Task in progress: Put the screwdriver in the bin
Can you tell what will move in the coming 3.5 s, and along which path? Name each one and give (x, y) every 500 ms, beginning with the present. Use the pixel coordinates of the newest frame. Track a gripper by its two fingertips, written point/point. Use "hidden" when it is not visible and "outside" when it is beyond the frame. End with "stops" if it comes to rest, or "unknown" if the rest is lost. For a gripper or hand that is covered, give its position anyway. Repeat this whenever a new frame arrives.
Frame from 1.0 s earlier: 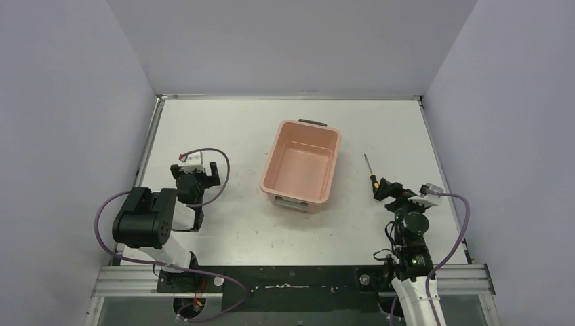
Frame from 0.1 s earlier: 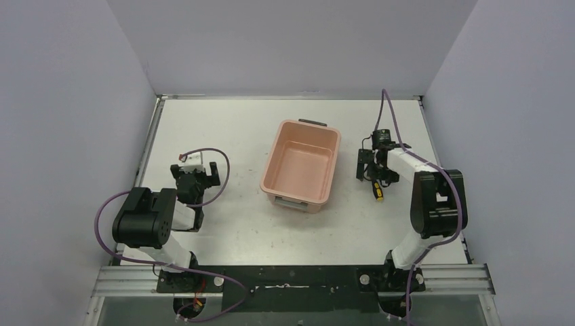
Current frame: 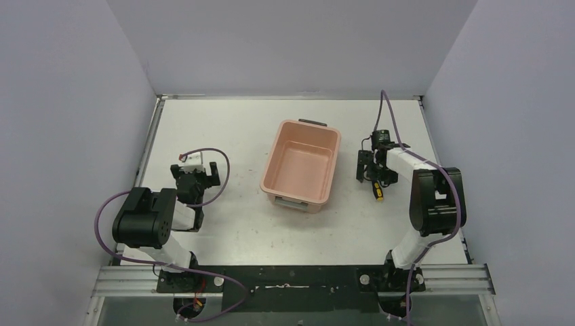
black and yellow screwdriver: (373, 177) (376, 178) (358, 132) (308, 154) (301, 172) (298, 176) stops
right gripper: (360, 178)/(394, 180) (372, 180)/(381, 180) (353, 138)/(362, 138) (304, 159)/(313, 159) (298, 178)/(307, 178) (292, 181)/(313, 180) (294, 154)/(333, 151) (347, 153)/(390, 157)

